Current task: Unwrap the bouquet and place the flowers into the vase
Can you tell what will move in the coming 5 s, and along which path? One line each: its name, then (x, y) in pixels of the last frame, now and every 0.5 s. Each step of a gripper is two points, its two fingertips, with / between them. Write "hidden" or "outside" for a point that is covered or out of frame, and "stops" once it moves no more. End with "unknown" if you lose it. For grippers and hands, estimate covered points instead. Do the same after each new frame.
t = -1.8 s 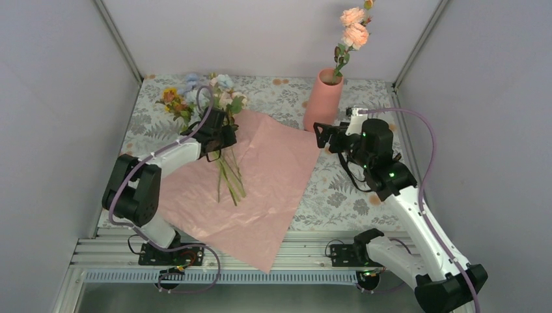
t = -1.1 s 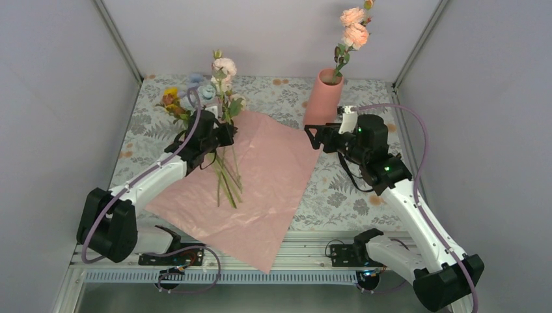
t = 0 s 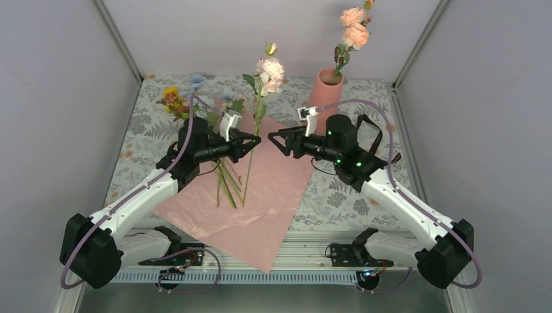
pale pink rose stem: (264, 102) (273, 102) (276, 91) (300, 60) (325, 35) hidden (345, 22) (334, 34) (322, 47) (317, 51) (317, 49)
robot's left gripper: (259, 138)/(260, 139) (265, 144)/(265, 145) (256, 137)/(267, 150) (236, 133)/(256, 145) (226, 140)/(248, 152) (223, 140)/(246, 153) (222, 141)/(245, 154) (222, 141)/(245, 154) (219, 139)/(243, 152) (213, 139)/(239, 149) (214, 146)/(237, 147)
robot's right gripper: (269, 136)/(278, 132) (257, 137)/(263, 135) (265, 128)/(266, 128) (296, 88)/(297, 88) (320, 41)/(322, 40) (344, 11)/(346, 12) (341, 26)/(343, 26) (330, 58)/(332, 58) (326, 73)/(334, 74) (322, 82)/(347, 85) (319, 108)/(346, 110)

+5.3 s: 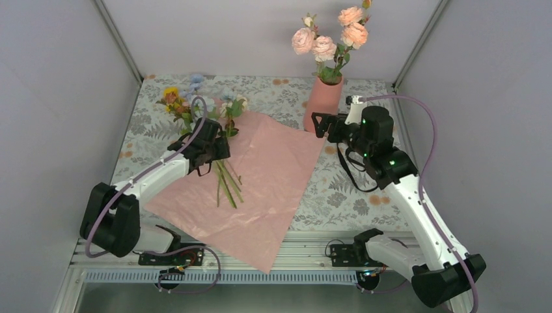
blue flower with long light green stem: (209, 131) (209, 131) (209, 131) (209, 131) (209, 131) (209, 131) (210, 131) (208, 125) (206, 119) (203, 117) (196, 110)
rust orange rose stem: (200, 133) (200, 133) (200, 133) (200, 133) (200, 133) (200, 133) (201, 129) (201, 121) (204, 114) stops
pale blue flower cluster with dark stem: (211, 134) (211, 134) (211, 134) (211, 134) (211, 134) (211, 134) (213, 132) (215, 129) (218, 128) (224, 131) (227, 134)
robot's left gripper: (214, 149)/(229, 146) (214, 155)/(224, 152) (217, 149)/(225, 147) (208, 155)/(217, 152) (209, 157)/(214, 156) (211, 161)/(214, 160) (211, 158)/(212, 158) (208, 151)/(209, 150) (206, 148)/(207, 148) (203, 144)/(204, 143) (196, 141)/(197, 140)
robot's right gripper: (313, 115)/(337, 115) (303, 123)/(325, 122) (297, 128)/(320, 127) (293, 130)/(316, 129) (291, 131)/(314, 129) (290, 131)/(314, 130) stops

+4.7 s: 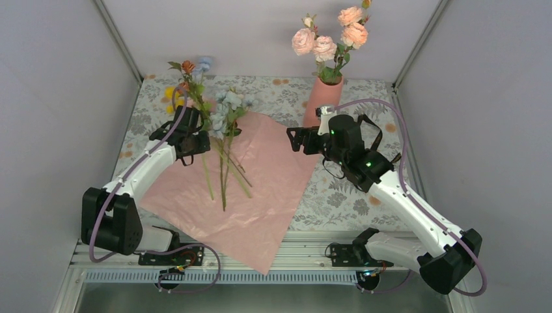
blue flower with long light green stem: (202, 118) (192, 105) (187, 92) (186, 84) (188, 78) (191, 74) (221, 81) (244, 88) (263, 93) (266, 93) (274, 86)
rust orange rose stem: (208, 115) (207, 111) (206, 107) (210, 106) (214, 106) (219, 121) stops
robot's left gripper: (201, 144)/(202, 144) (193, 136)/(195, 135) (190, 124)/(192, 124) (190, 119)/(191, 118) (194, 114)/(196, 114) (195, 107)/(196, 107) (219, 118)/(220, 118) (240, 137)/(240, 138) (248, 145)/(248, 146) (248, 147)/(249, 148) (246, 143)/(252, 151)
robot's right gripper: (288, 130)/(312, 129) (286, 131)/(310, 129) (283, 133)/(308, 131) (281, 134)/(305, 131) (276, 135)/(298, 131) (273, 133)/(294, 128) (265, 127)/(275, 123) (250, 107)/(259, 103) (254, 103)/(258, 102) (256, 105)/(257, 105) (260, 108)/(261, 107)

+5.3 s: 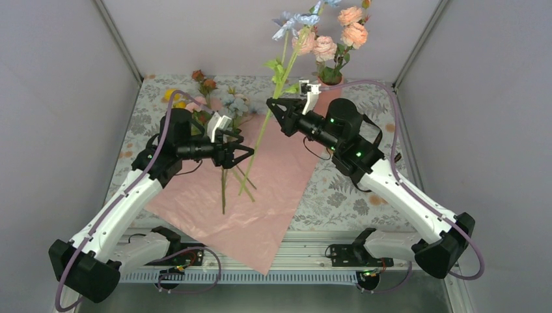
blue flower with long light green stem: (280, 80) (298, 62) (312, 47) (325, 39) (338, 35) (342, 36) (341, 38) (340, 41) (341, 43) stops
robot's left gripper: (243, 139)/(253, 151) (233, 131)/(250, 144) (223, 132)/(244, 142) (218, 132)/(241, 143) stops
robot's right gripper: (268, 101)/(269, 100) (287, 82)/(289, 82) (313, 45)/(315, 44) (326, 11)/(328, 11) outside outside outside (346, 5)/(347, 5) (351, 13)/(352, 13) (353, 15)/(354, 15) (356, 2)/(358, 2)

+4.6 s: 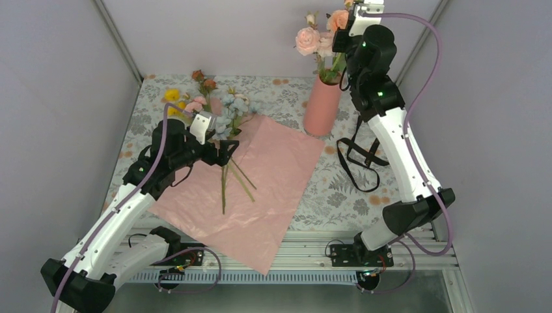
blue flower with long light green stem: (342, 43) (344, 45) (342, 45) (337, 37) (332, 40) (322, 45) (317, 43) stops
robot's left gripper: (215, 131)/(238, 143) (215, 132)/(238, 144) (215, 132)/(238, 144) (214, 132)/(238, 144) (213, 132)/(237, 143) (208, 141)/(233, 145) (208, 155)/(225, 153) (213, 160)/(223, 158) (213, 153)/(220, 149) (214, 153)/(219, 149) (214, 150)/(215, 149)
robot's right gripper: (352, 12)/(354, 13) (358, 4)/(359, 4) (353, 9)/(354, 9) (339, 34)/(340, 34) (335, 55)/(346, 54) (333, 79)/(364, 81) (332, 106)/(363, 106) (327, 110)/(356, 109) (325, 110)/(354, 109) stops

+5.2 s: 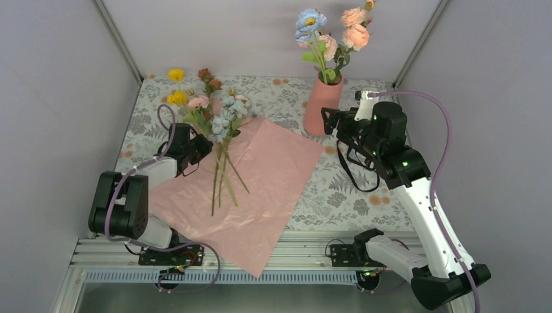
yellow flower stem: (201, 131) (191, 123) (187, 114) (199, 104) (211, 94) (221, 94) (223, 96) (226, 97) (230, 99) (232, 98) (235, 96)
robot's left gripper: (211, 144)/(212, 143) (205, 140)/(205, 139) (194, 130)/(195, 129) (195, 118)/(196, 118) (216, 127)/(217, 128) (224, 134)/(225, 134) (227, 138)/(227, 138) (227, 139)/(227, 140) (229, 143)/(229, 144) (230, 145)/(230, 146) (231, 144)/(233, 150)
robot's right gripper: (323, 109)/(351, 109) (323, 110)/(351, 109) (324, 110)/(351, 110) (310, 122)/(331, 122) (280, 134)/(297, 130) (242, 140)/(256, 133) (226, 130)/(238, 126) (225, 127)/(237, 124) (226, 126)/(233, 124) (226, 126)/(228, 125) (226, 125)/(227, 125)

